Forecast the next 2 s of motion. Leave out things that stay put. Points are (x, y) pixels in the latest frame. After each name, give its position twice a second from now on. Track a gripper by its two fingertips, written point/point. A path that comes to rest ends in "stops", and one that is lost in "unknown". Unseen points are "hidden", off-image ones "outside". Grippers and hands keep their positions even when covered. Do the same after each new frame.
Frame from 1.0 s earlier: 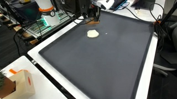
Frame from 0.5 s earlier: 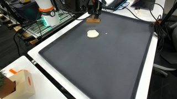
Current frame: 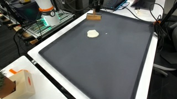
wooden dough roller: (94, 16) (94, 12) (94, 9) (94, 7) (94, 6)
gripper: (96, 12)/(96, 8) (96, 5)/(96, 1) outside outside outside

